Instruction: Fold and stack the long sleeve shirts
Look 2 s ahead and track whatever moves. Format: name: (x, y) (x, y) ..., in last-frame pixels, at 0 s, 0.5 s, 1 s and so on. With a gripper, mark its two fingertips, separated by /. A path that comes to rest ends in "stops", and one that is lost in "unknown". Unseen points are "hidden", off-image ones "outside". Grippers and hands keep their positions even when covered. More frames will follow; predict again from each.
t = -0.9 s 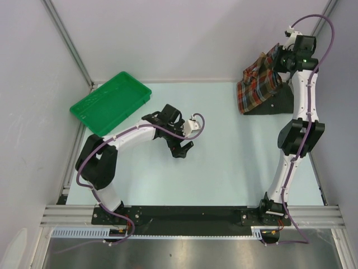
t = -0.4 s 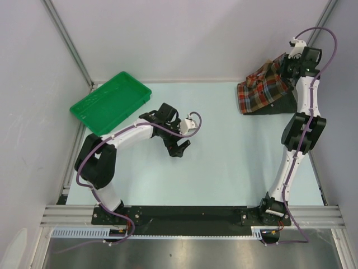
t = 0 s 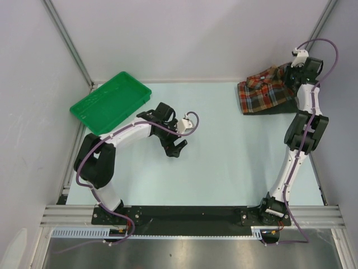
robot's left gripper: (173, 141)/(178, 156) (170, 134)/(177, 148) (173, 132)/(181, 144) (163, 126)/(174, 135) (144, 107)/(158, 113)
robot's right gripper: (282, 77)/(282, 77) (287, 80)/(302, 79) (298, 73)/(301, 73) (290, 99)/(293, 100) (290, 74)/(308, 74)

